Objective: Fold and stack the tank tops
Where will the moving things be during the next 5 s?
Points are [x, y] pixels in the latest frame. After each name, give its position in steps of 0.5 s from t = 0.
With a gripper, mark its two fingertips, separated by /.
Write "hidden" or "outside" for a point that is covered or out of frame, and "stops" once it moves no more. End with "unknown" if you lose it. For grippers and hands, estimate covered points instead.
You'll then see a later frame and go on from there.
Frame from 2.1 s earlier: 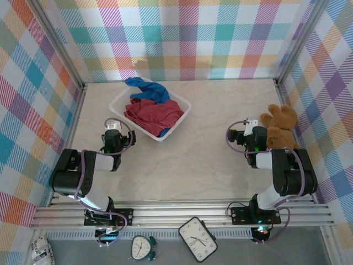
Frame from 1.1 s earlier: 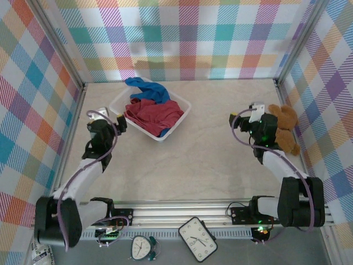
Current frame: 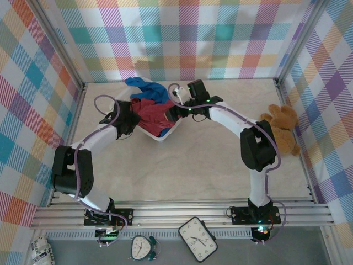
red tank top: [155, 115] [155, 115] [156, 114] [180, 117] [209, 133] [203, 141] [203, 141] [203, 142] [203, 142] [203, 142] [202, 131]
white plastic basket: [151, 110] [150, 110] [149, 110] [141, 105] [131, 97] [125, 93] stops
blue tank top: [151, 93] [150, 93] [149, 93] [141, 91] [131, 87] [125, 83] stops
crumpled red tank top: [146, 112] [145, 112] [145, 112] [139, 110] [130, 103] [126, 98] stops
robot's left gripper: [131, 125]/[137, 118] [136, 125]/[137, 123] [135, 125]/[136, 124] [130, 123]/[131, 121] [125, 114]/[125, 112] [120, 111]/[120, 105] [121, 108]/[126, 95] [150, 139]/[164, 132] [170, 149]/[180, 145] [180, 144]/[181, 143] [174, 135]/[174, 135]
robot's right gripper: [167, 114]/[179, 107] [160, 125]/[167, 116] [165, 115]/[165, 115] [181, 72]/[181, 71] [194, 98]/[194, 98] [194, 116]/[194, 116] [219, 130]/[222, 129] [208, 138]/[217, 135] [199, 148]/[209, 144] [208, 146]/[210, 146] [217, 133]/[217, 133]

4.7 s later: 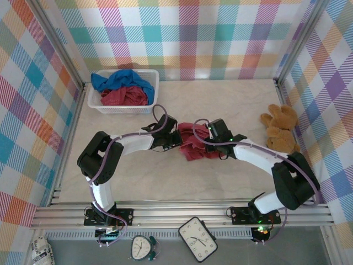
red tank top: [202, 141] [202, 124] [201, 111] [199, 121] [197, 131] [195, 139] [195, 139] [195, 139] [195, 139] [194, 136] [196, 140]
robot's left gripper: [181, 142]/[181, 142] [165, 117]/[165, 117] [145, 75]/[145, 75] [132, 67]/[132, 67] [182, 80]/[187, 83] [174, 102]/[187, 106] [155, 150]/[169, 149] [157, 168]/[170, 165] [164, 170]/[171, 169] [162, 158]/[162, 158] [168, 146]/[169, 146]
robot's right gripper: [210, 141]/[210, 141] [219, 119]/[220, 119] [211, 84]/[211, 84] [199, 102]/[200, 102] [214, 117]/[217, 117] [214, 140]/[222, 140] [215, 160]/[222, 160] [219, 157]/[220, 157] [221, 152]/[222, 152] [214, 150]/[214, 150] [220, 151]/[220, 151]

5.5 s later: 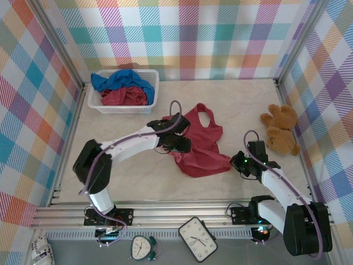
red tank top: [197, 143] [199, 144] [199, 144] [199, 144] [196, 144] [194, 145] [193, 146] [193, 145] [192, 133] [190, 113] [196, 102]
robot's left gripper: [176, 147]/[187, 149] [167, 153]/[174, 154] [175, 149]/[181, 150] [180, 150]/[180, 151] [174, 146]/[174, 146] [153, 169]/[154, 169] [153, 168]/[161, 169] [158, 170]/[159, 170] [160, 138]/[160, 138] [127, 81]/[127, 81] [144, 59]/[144, 59]
robot's right gripper: [231, 161]/[231, 162] [232, 163]/[233, 163] [232, 162]/[232, 162] [232, 162]/[232, 162] [233, 159]/[233, 159] [231, 158]/[232, 158] [231, 159]/[231, 159] [231, 159]/[231, 159] [236, 135]/[236, 135] [249, 85]/[249, 85] [242, 67]/[242, 67]

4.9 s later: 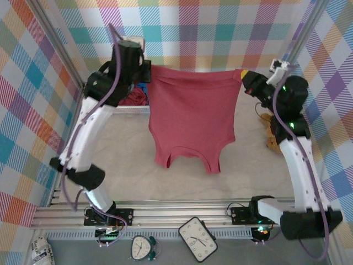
red tank top: [192, 112] [208, 64] [199, 118] [195, 134] [193, 136] [191, 137] [188, 138] [183, 139] [184, 140] [190, 147] [195, 151]
robot's left gripper: [140, 63]/[140, 63] [152, 46]/[152, 46] [156, 137]/[156, 137] [151, 155]/[151, 155] [149, 152]/[156, 151] [159, 162]/[162, 161] [146, 159]/[149, 159] [139, 144]/[146, 144] [169, 157]/[177, 157] [164, 162]/[173, 164] [161, 157]/[171, 162]
robot's right gripper: [244, 72]/[244, 72] [257, 50]/[258, 50] [229, 150]/[229, 150] [228, 171]/[230, 174] [215, 158]/[220, 162] [214, 165]/[220, 169] [217, 171]/[224, 176] [214, 133]/[222, 136] [208, 129]/[214, 131] [219, 149]/[225, 153] [225, 169]/[232, 176]

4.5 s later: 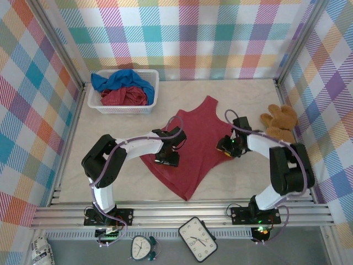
red tank top: [190, 147] [195, 151] [200, 156] [200, 156] [199, 155] [199, 154] [199, 153] [199, 153] [200, 155] [201, 157] [201, 158]
robot's left gripper: [164, 163]/[174, 164] [161, 157]/[171, 162] [144, 138]/[152, 144] [144, 134]/[150, 140] [146, 133]/[150, 137] [149, 133]/[149, 134] [149, 133]/[149, 134] [150, 135]/[150, 136] [154, 146]/[154, 146] [158, 159]/[159, 159] [158, 162]/[163, 166]
robot's right gripper: [219, 148]/[225, 152] [225, 169]/[232, 176] [208, 132]/[218, 131] [200, 119]/[206, 114] [200, 120]/[204, 116] [201, 119]/[203, 117] [201, 118]/[201, 117] [202, 117]/[202, 117] [205, 123]/[206, 122] [211, 135]/[212, 134] [215, 141]/[220, 137]

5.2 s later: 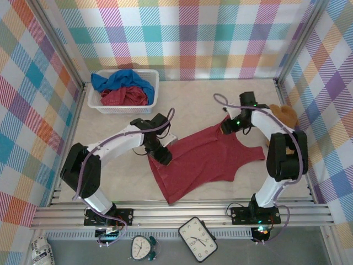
robot's left gripper: [161, 157]/[168, 162] [168, 152]/[176, 156] [164, 159]/[173, 163] [161, 162]/[170, 166] [161, 163]/[170, 167] [161, 164]/[169, 168] [159, 166]/[168, 170] [158, 167]/[167, 171] [160, 165]/[168, 168] [159, 165]/[168, 168] [157, 159]/[165, 161]
robot's right gripper: [223, 130]/[231, 127] [227, 111]/[234, 114] [226, 111]/[231, 114] [228, 113]/[229, 114] [234, 109]/[235, 109] [238, 117]/[238, 117] [240, 120]/[241, 122] [242, 119]/[242, 120] [239, 105]/[241, 108] [232, 112]/[233, 114] [234, 115]/[236, 117]

